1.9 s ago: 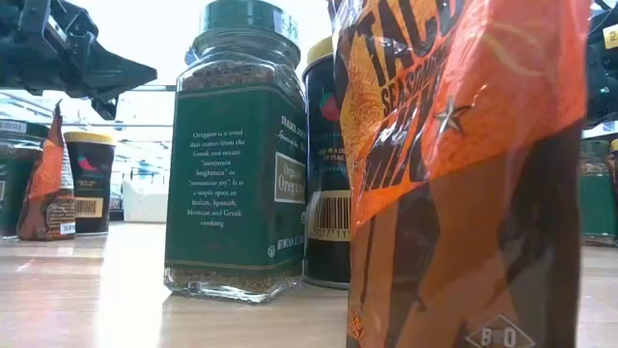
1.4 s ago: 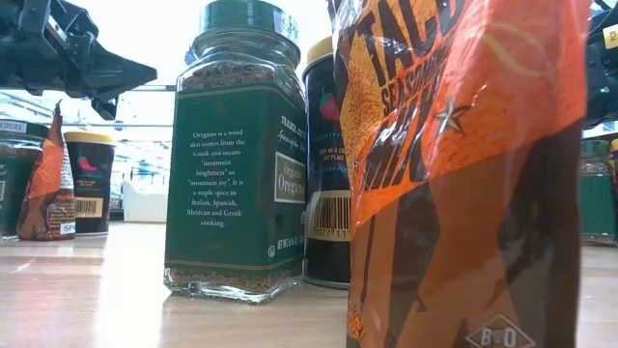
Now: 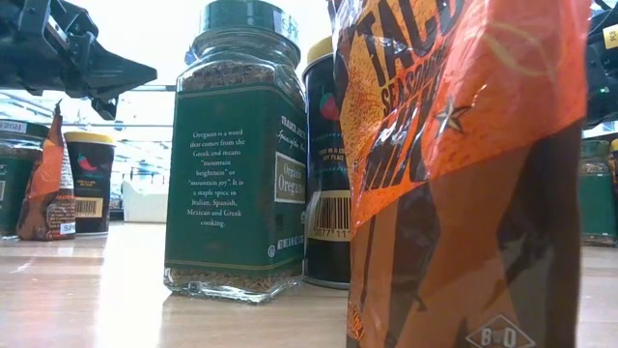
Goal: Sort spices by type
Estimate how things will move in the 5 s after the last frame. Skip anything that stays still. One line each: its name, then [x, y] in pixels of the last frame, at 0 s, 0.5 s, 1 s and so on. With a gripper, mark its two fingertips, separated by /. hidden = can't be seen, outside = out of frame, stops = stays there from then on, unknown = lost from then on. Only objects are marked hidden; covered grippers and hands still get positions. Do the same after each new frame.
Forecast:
left gripper: [156, 72]/[153, 77] [156, 72]/[153, 77] [154, 68]/[151, 72] [152, 37]/[148, 42] [164, 14]/[159, 17] [185, 13]/[178, 12] [161, 55]/[158, 51] [155, 88]/[158, 85] [132, 118]/[138, 114] [134, 115]/[138, 110] [99, 140]/[105, 139]
right gripper: [512, 82]/[517, 87] [512, 82]/[517, 87] [512, 77]/[517, 82] [512, 56]/[517, 61] [512, 35]/[517, 40] [512, 19]/[517, 24] outside outside outside outside outside

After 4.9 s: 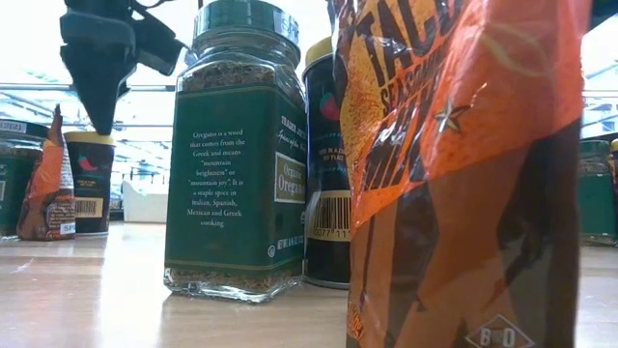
black spice can with yellow lid: [88, 183] [83, 184] [83, 184] hidden hidden hidden [180, 174] [174, 190] stops
left gripper: [103, 135]/[109, 133] [82, 159]/[91, 161] [81, 162]/[90, 164] [135, 142]/[143, 144] [188, 121]/[196, 124] [209, 126]/[220, 128] [181, 171]/[200, 169] [166, 180]/[195, 177] [166, 178]/[200, 175] [183, 153]/[214, 151] [206, 115]/[234, 114]

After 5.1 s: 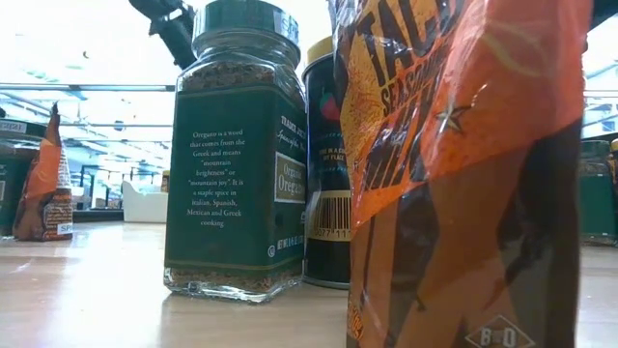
left gripper: [216, 97]/[243, 97] [266, 39]/[285, 46] [329, 22]/[323, 25] [364, 28]/[353, 40] [402, 37]/[385, 54] [422, 45]/[403, 61] [425, 56]/[404, 73] [420, 64]/[392, 80] [413, 72]/[378, 86] [406, 81]/[365, 94] [398, 90]/[355, 101]

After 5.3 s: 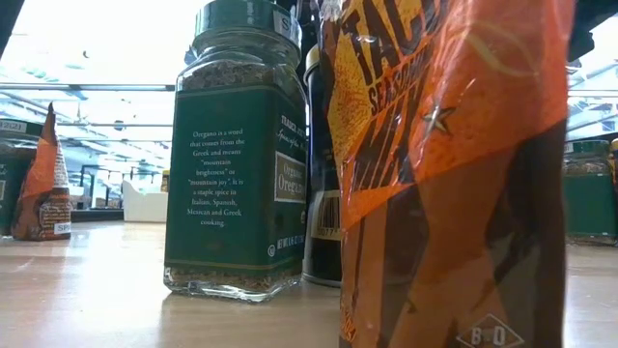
black spice can with yellow lid: [357, 160] [357, 161] [357, 162] hidden hidden hidden hidden hidden [167, 163] [167, 167] [166, 173]
left gripper: [394, 95]/[352, 104] [395, 96]/[354, 105] [411, 72]/[371, 82] [408, 35]/[379, 46] [348, 39]/[340, 46] [287, 43]/[302, 46] [233, 82]/[256, 83] [195, 131]/[219, 128] [168, 145]/[193, 143] [157, 151]/[183, 149] [155, 156]/[182, 153]

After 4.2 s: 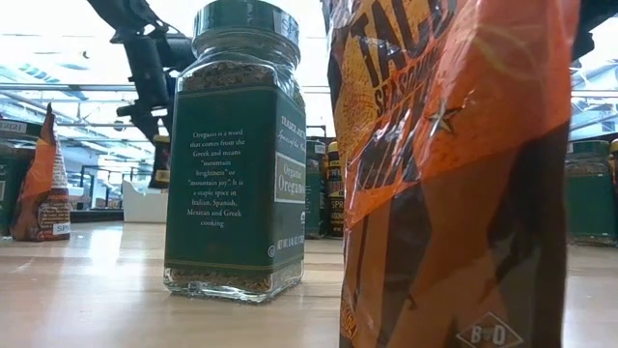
black spice can with yellow lid: [167, 163] [167, 169] [166, 175] [164, 183] [159, 190] stops
left gripper: [157, 148]/[183, 146] [156, 153]/[182, 150] [154, 158]/[181, 155] [152, 164]/[178, 161] [148, 171]/[174, 168] [146, 171]/[176, 168] [158, 149]/[189, 146] [222, 97]/[245, 97] [285, 46]/[300, 49] [326, 15]/[336, 20] [332, 17]/[342, 22]

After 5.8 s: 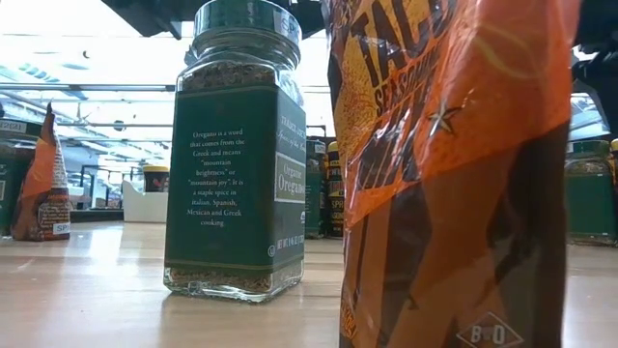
black spice can with yellow lid: [616, 189] [616, 189] [616, 189] [616, 189] hidden [610, 85] hidden [340, 58] [306, 72] hidden hidden
left gripper: [343, 19]/[352, 24] [343, 19]/[352, 24] [343, 19]/[352, 24] [343, 19]/[352, 24] [343, 19]/[352, 24] [343, 19]/[352, 24] [320, 24]/[318, 30] [279, 32]/[278, 39] [263, 57]/[267, 62] [260, 67]/[265, 71] [259, 70]/[264, 74]
right gripper: [614, 133]/[606, 130] outside outside outside outside [616, 53]/[591, 68] outside [362, 43]/[338, 46] [317, 57]/[292, 63] [296, 112]/[271, 115] [288, 155]/[263, 155]

